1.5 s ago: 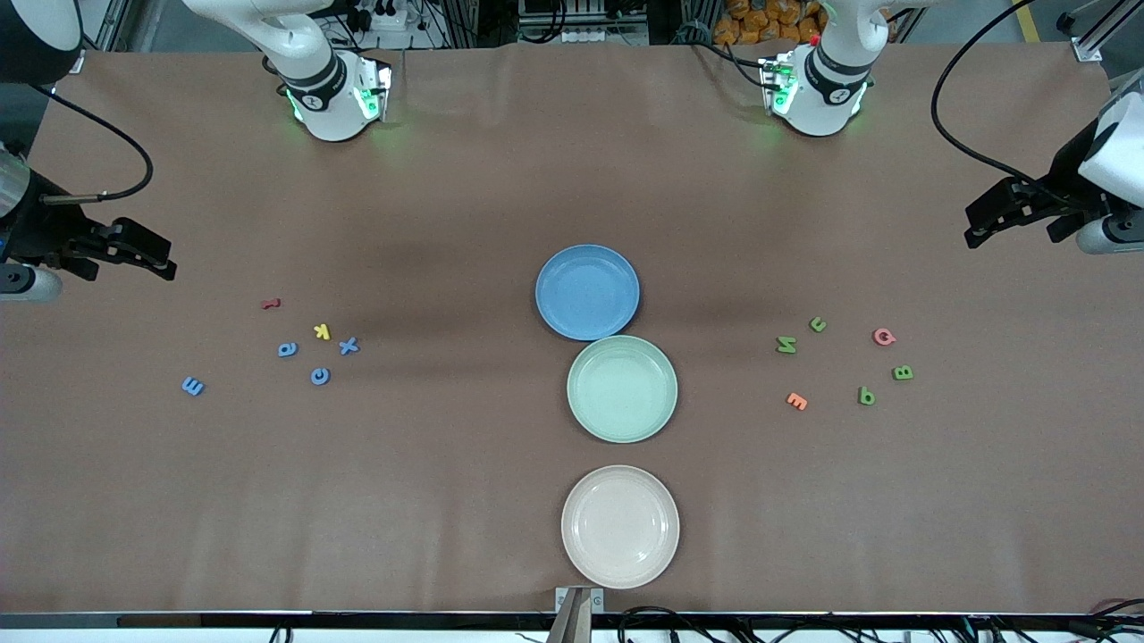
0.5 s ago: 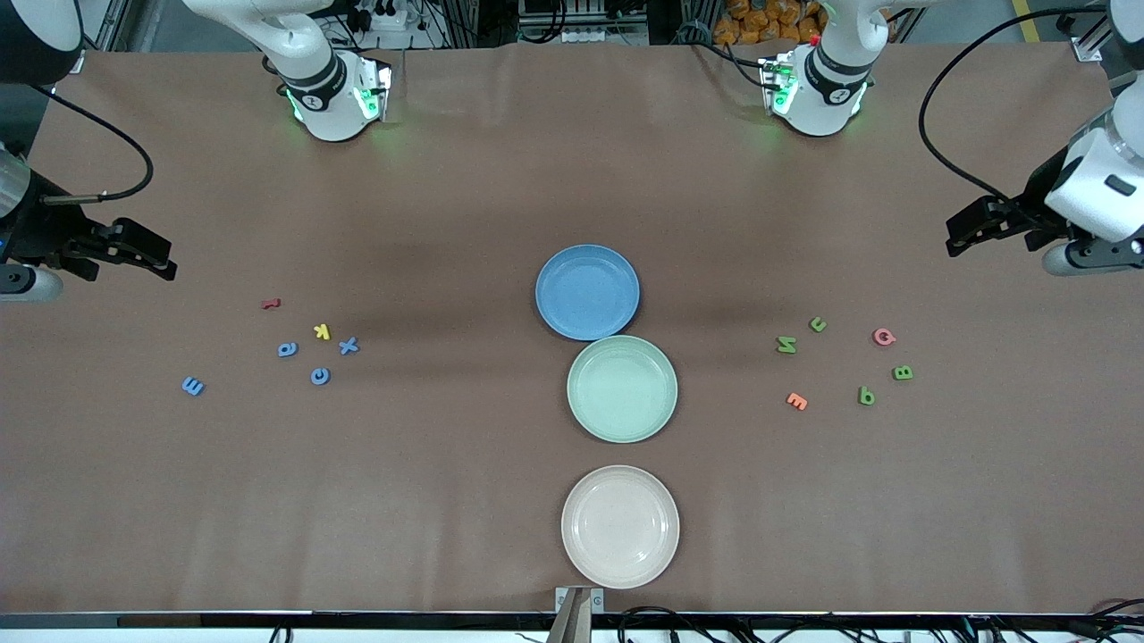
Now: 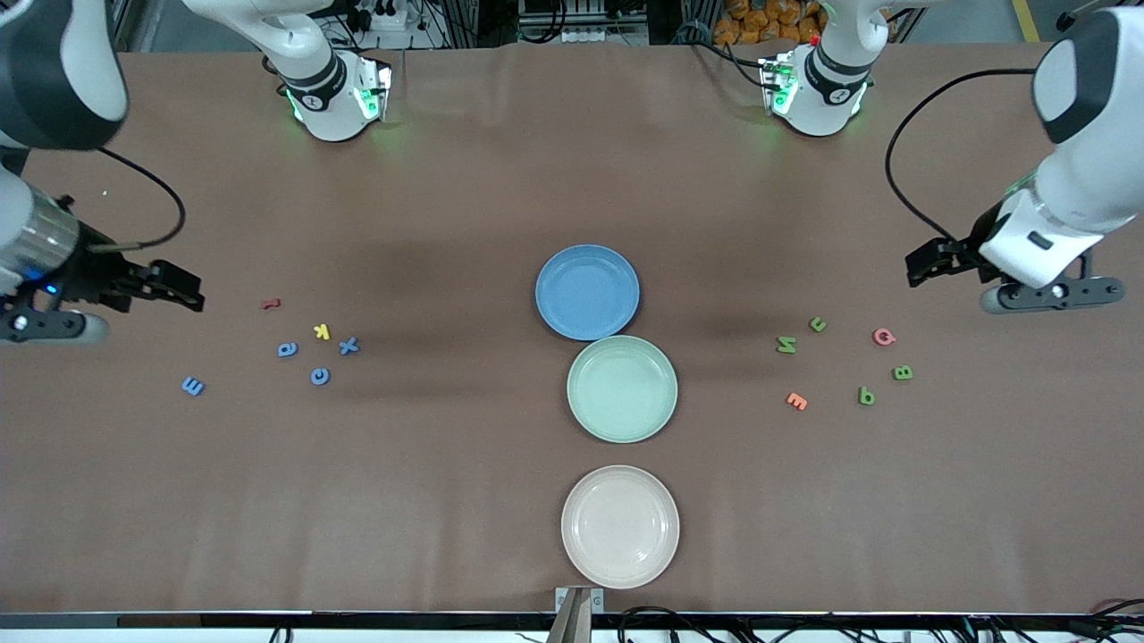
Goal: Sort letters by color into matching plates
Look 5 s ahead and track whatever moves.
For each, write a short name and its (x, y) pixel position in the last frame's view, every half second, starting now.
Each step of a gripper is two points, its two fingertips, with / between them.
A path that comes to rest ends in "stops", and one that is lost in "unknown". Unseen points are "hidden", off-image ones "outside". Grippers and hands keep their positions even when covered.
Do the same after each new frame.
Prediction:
green letter N: (786, 345) (786, 345) (786, 345) (786, 345) (786, 345) (786, 345) (786, 345) (786, 345) (780, 348) (748, 358) (709, 371)
robot's left gripper: (913, 281)/(977, 277) (866, 297)/(925, 295) (812, 319)/(863, 321) (788, 337)/(835, 340) (778, 338)/(821, 341) (768, 338)/(808, 341) (769, 339)/(803, 341) (778, 341)/(795, 342) (774, 342)/(790, 343) (743, 353)/(760, 356) (706, 365)/(723, 370)
robot's right gripper: (134, 306)/(201, 305) (210, 342)/(269, 338) (265, 339)/(318, 334) (306, 343)/(354, 336) (319, 346)/(364, 340) (324, 348)/(369, 342) (327, 349)/(370, 343) (330, 348)/(370, 342) (338, 350)/(367, 346) stops

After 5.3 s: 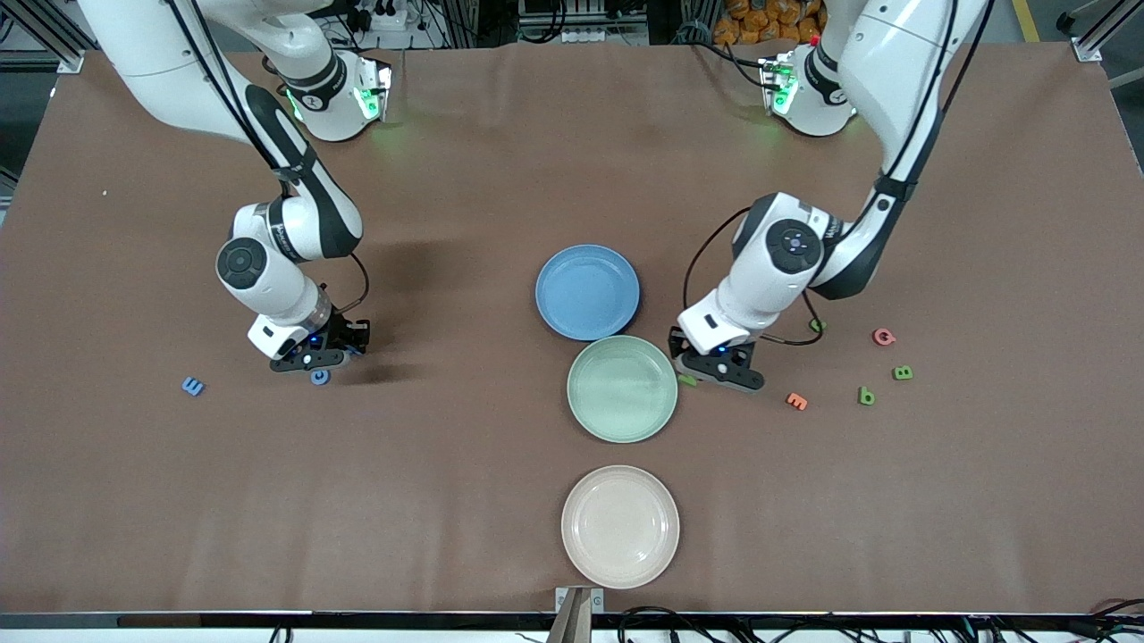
blue letter X: (352, 347) (353, 349) hidden hidden hidden hidden hidden hidden (568, 288) stops
green letter N: (688, 375) hidden hidden (635, 357) stops
robot's left gripper: (682, 369)/(699, 375) (640, 361)/(657, 366) (627, 357)/(652, 363) (642, 368)/(687, 377) (730, 382)/(778, 391) (781, 355)/(827, 371) (796, 335)/(837, 355) (797, 321)/(832, 340) (810, 321)/(844, 339) (809, 319)/(840, 335) (807, 317)/(836, 333)
robot's right gripper: (345, 350)/(362, 348) (345, 351)/(361, 348) (357, 354)/(373, 353) (392, 343)/(409, 344) (456, 317)/(474, 319) (508, 287)/(526, 288) (551, 278)/(568, 280) (560, 276)/(589, 281) (530, 283)/(575, 289) (466, 319)/(515, 323) (369, 355)/(419, 356)

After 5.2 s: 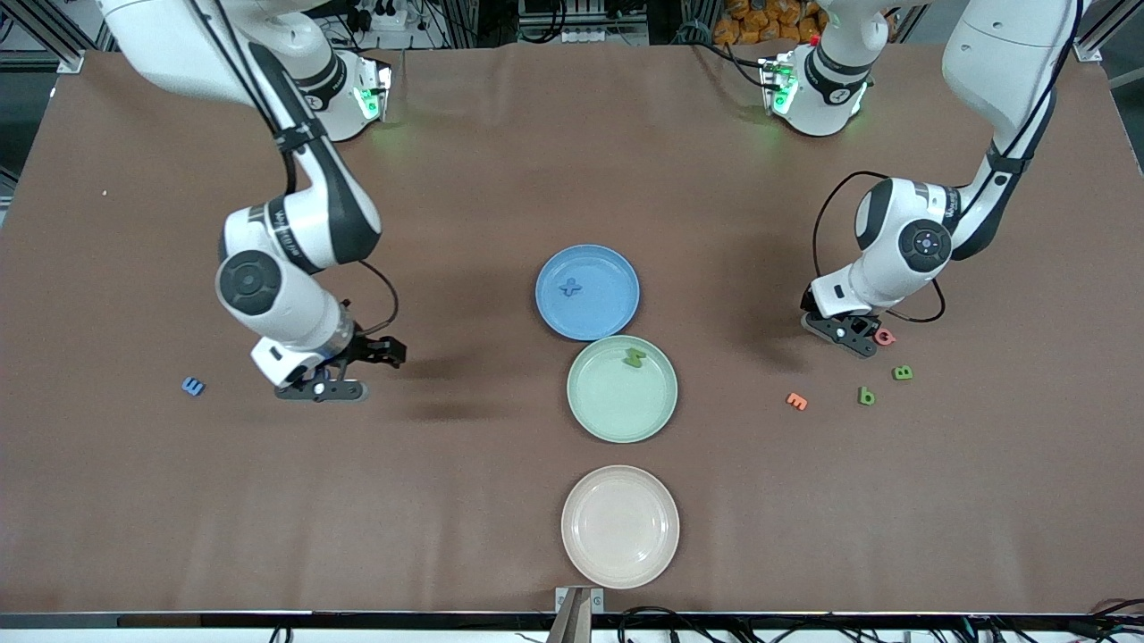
round blue letter G: hidden (320, 377) (320, 377) (320, 377) (320, 377) (320, 377) (320, 377) (334, 375) (393, 362) (460, 337) (508, 313)
small green letter u: hidden hidden (819, 354) hidden hidden hidden hidden hidden (640, 377) stops
robot's left gripper: (808, 319)/(833, 333) (813, 327)/(824, 333) (811, 360)/(824, 366) (744, 371)/(758, 377) (663, 373)/(677, 377) (633, 374)/(646, 378) (625, 376)/(659, 383) (642, 393)/(691, 403) (717, 405)/(773, 413) (807, 405)/(862, 412) (846, 410)/(900, 423)
robot's right gripper: (343, 363)/(394, 363) (290, 369)/(340, 367) (277, 373)/(326, 372) (285, 379)/(331, 377) (294, 377)/(337, 375) (310, 378)/(326, 377) (309, 377)/(325, 376) (327, 376)/(343, 376) (384, 361)/(401, 363) (448, 336)/(464, 339) (509, 303)/(525, 306)

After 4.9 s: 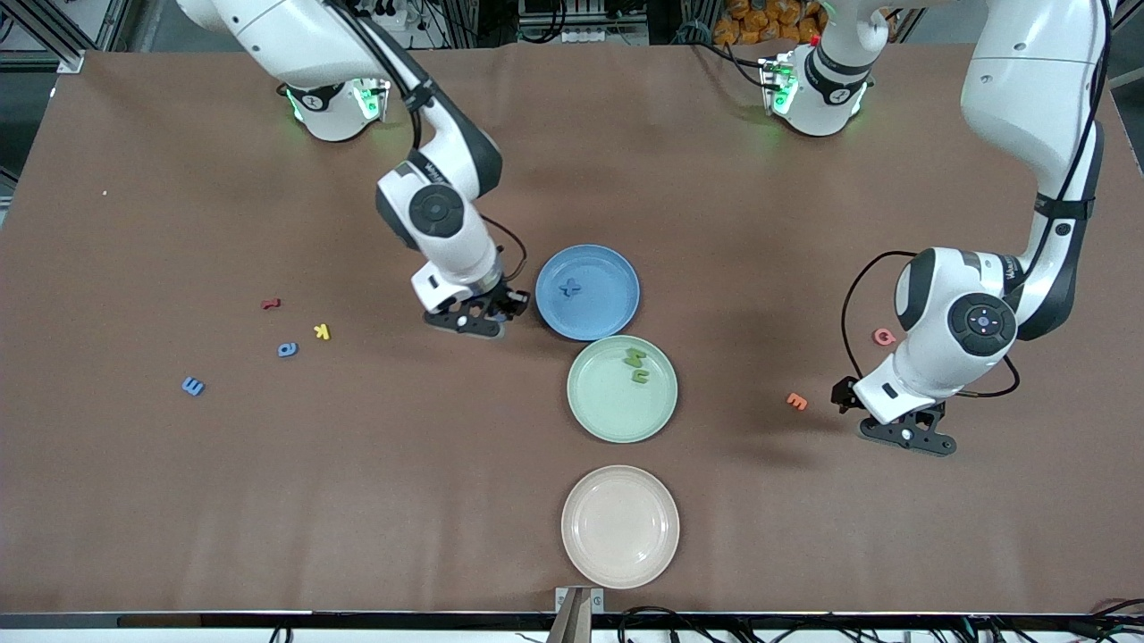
round blue letter G: (508, 313) hidden (594, 302) stops
robot's left gripper: (843, 410)/(898, 422) (840, 401)/(890, 412) (844, 394)/(889, 406) (837, 391)/(878, 403) (844, 391)/(881, 403) (857, 398)/(872, 403) (851, 400)/(864, 405) (807, 399)/(821, 406) (717, 384)/(730, 393) (654, 377)/(667, 384) (648, 383)/(662, 390)
robot's right gripper: (494, 311)/(510, 314) (557, 280)/(573, 284) (563, 273)/(592, 282) (533, 277)/(577, 290) (452, 315)/(500, 326) (349, 346)/(397, 363) (269, 356)/(307, 389) (253, 347)/(272, 393) (264, 346)/(276, 391) (274, 339)/(284, 381) (277, 335)/(287, 373)

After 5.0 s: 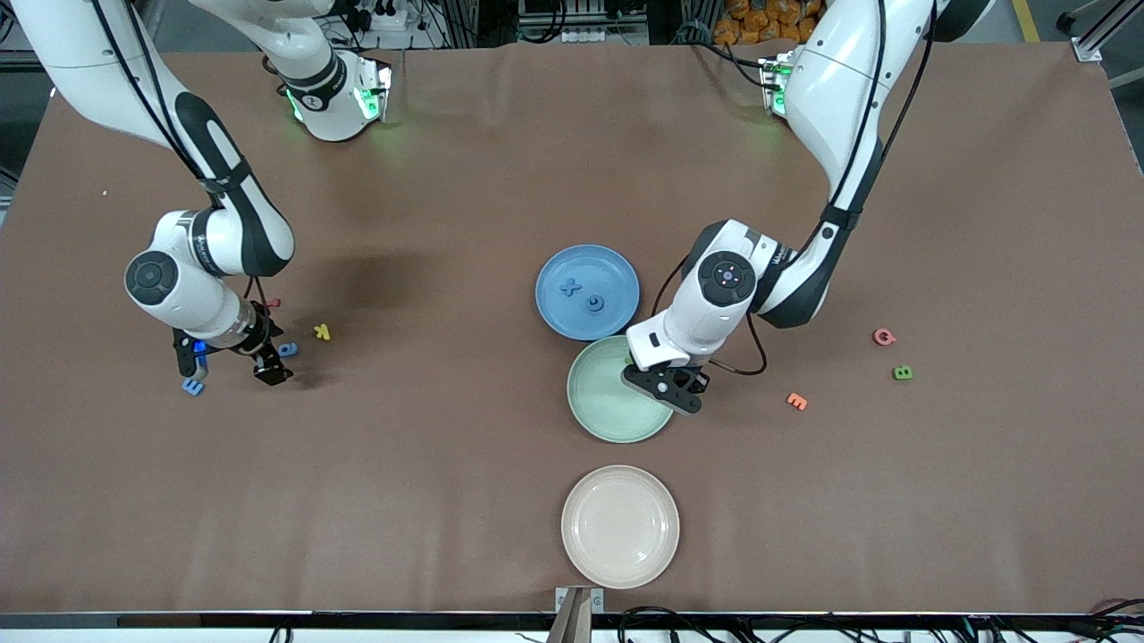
robot's left gripper: (648, 383)/(661, 390) (644, 383)/(687, 403) (769, 408)/(819, 426) (838, 386)/(889, 398) (865, 377)/(916, 383) (877, 375)/(924, 376) (882, 371)/(927, 370) (884, 371)/(927, 371) (889, 374)/(931, 375) (886, 374)/(921, 374) (892, 376)/(909, 376)
robot's right gripper: (277, 335)/(287, 374) (280, 336)/(289, 367) (283, 336)/(293, 361) (285, 339)/(292, 354) (286, 343)/(291, 353) (274, 342)/(283, 350) (254, 346)/(266, 352) (293, 362)/(308, 362) (363, 359)/(380, 356) (464, 332)/(479, 325) (539, 314)/(551, 306)

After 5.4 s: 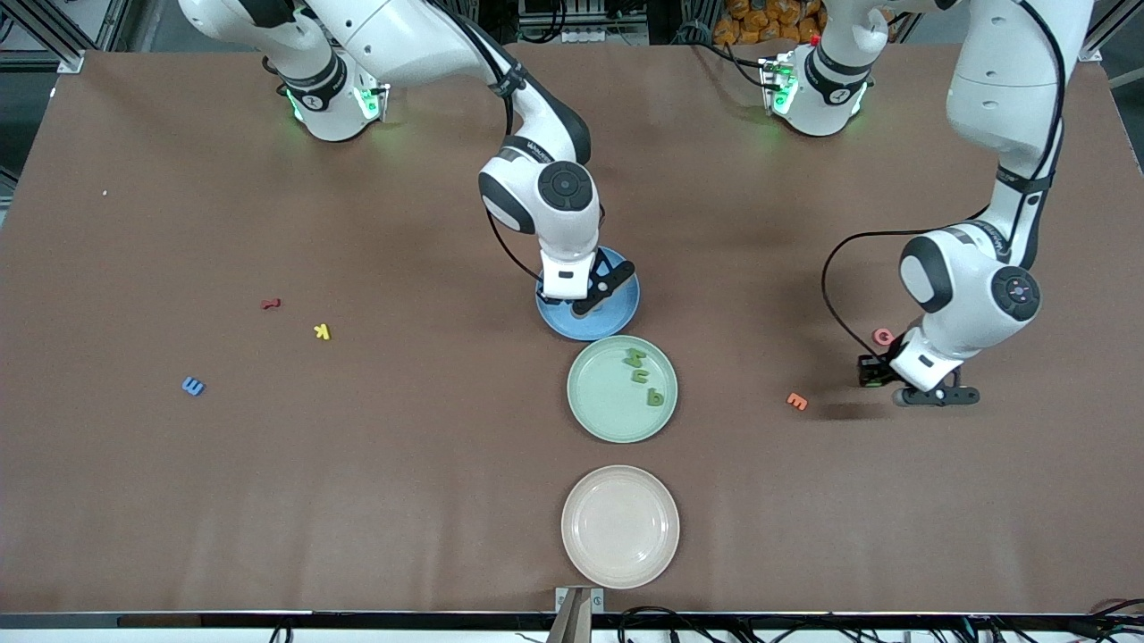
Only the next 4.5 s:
green letter B: (874, 379) (800, 372) (726, 365) hidden hidden hidden (602, 384) stops
robot's left gripper: (861, 382)/(878, 382) (800, 380)/(816, 378) (716, 368)/(732, 364) (645, 346)/(661, 340) (609, 361)/(625, 355) (599, 374)/(616, 369) (596, 382)/(637, 376) (644, 391)/(696, 383) (749, 370)/(809, 365) (804, 366)/(865, 372)
robot's right gripper: (567, 298)/(578, 289) (557, 302)/(587, 282) (523, 333)/(560, 305) (430, 382)/(470, 349) (301, 416)/(343, 377) (191, 425)/(231, 382) (147, 420)/(184, 377) (159, 411)/(191, 370) stops

